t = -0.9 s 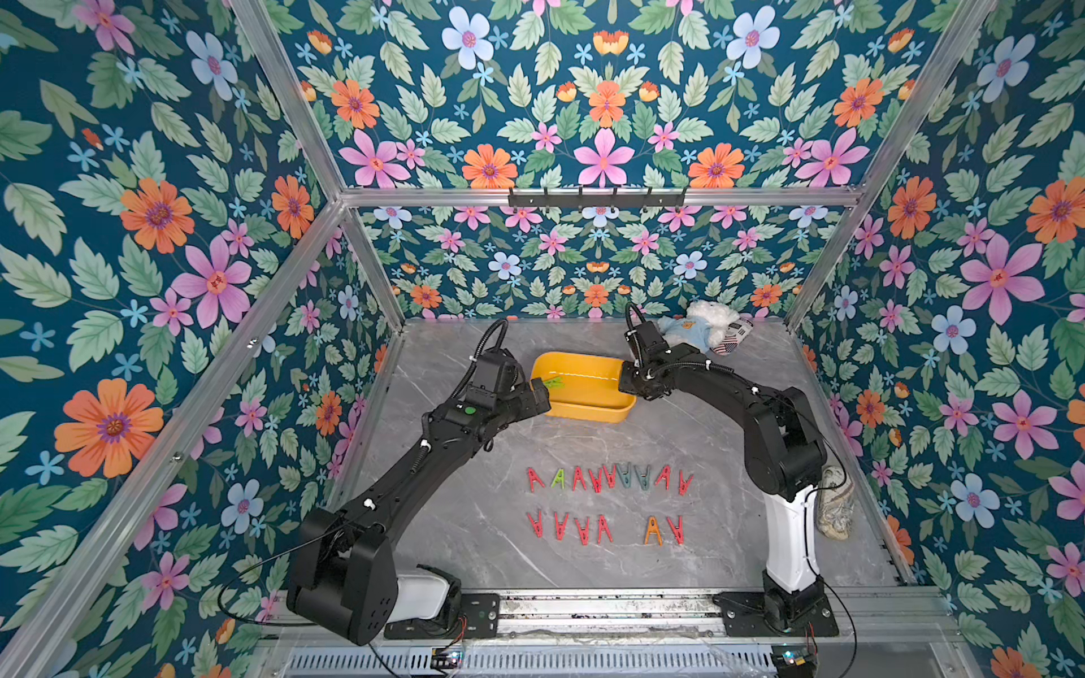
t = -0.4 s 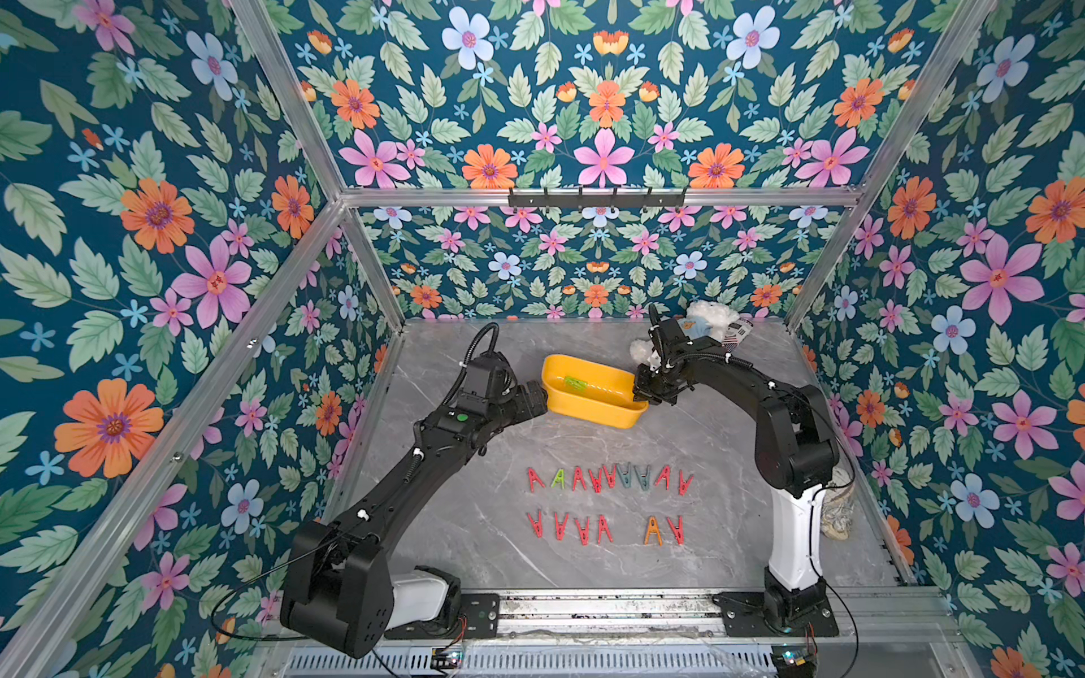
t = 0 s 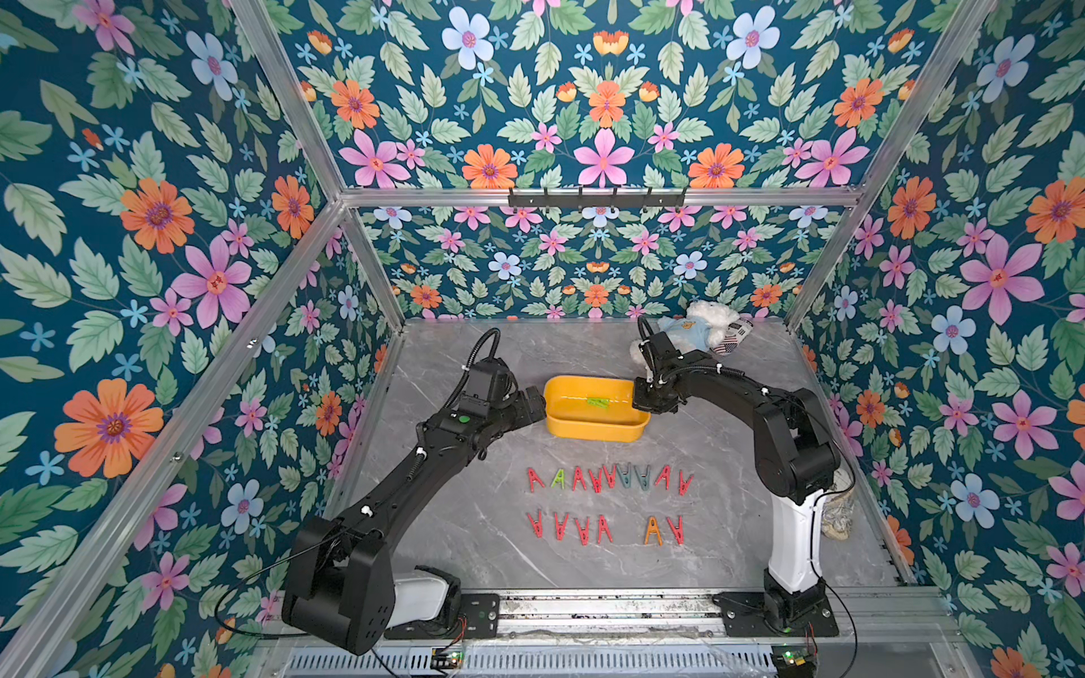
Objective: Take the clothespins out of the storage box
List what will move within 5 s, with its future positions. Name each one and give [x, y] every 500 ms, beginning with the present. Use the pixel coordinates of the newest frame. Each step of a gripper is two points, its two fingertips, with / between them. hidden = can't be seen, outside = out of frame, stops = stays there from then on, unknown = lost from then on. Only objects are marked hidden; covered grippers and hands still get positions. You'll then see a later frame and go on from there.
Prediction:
robot's left gripper: [507, 415]/[544, 401] [507, 418]/[544, 404] [507, 419]/[544, 405] [516, 421]/[551, 408] [518, 425]/[552, 412] [518, 426]/[553, 412] [517, 426]/[552, 412] [523, 421]/[557, 409] [531, 420]/[565, 412] stops
robot's right gripper: [638, 408]/[639, 409] [634, 411]/[638, 411] [629, 391]/[642, 391] [601, 392]/[612, 391] [594, 403]/[605, 401] [591, 409]/[598, 407] [589, 411]/[590, 411] [599, 414]/[600, 413] [605, 464]/[607, 464] [615, 520]/[616, 520] [621, 538]/[622, 538]

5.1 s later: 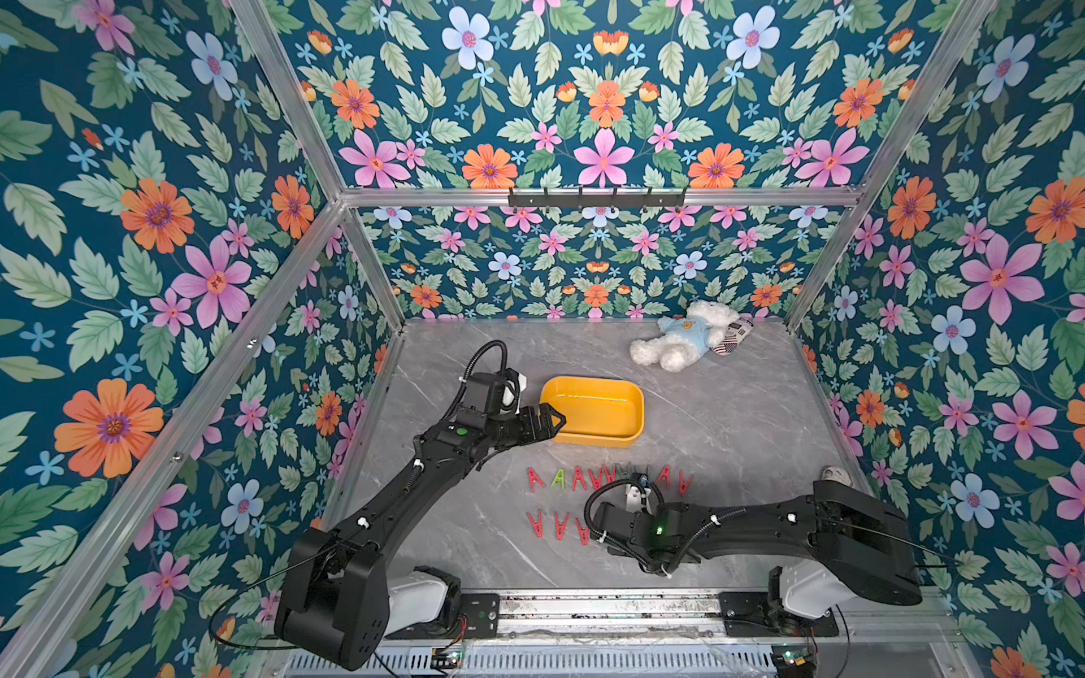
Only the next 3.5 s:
robot's left gripper: [532, 429]/[565, 420] [532, 429]/[565, 419] [521, 418]/[555, 405] [493, 401]/[530, 385] [452, 412]/[492, 395] [421, 420]/[461, 407] [416, 423]/[456, 412] [424, 419]/[465, 411]
robot's right gripper: [622, 539]/[623, 539] [610, 527]/[628, 529] [625, 459]/[669, 469] [704, 406]/[745, 424] [730, 407]/[773, 423] [748, 412]/[791, 428] stops

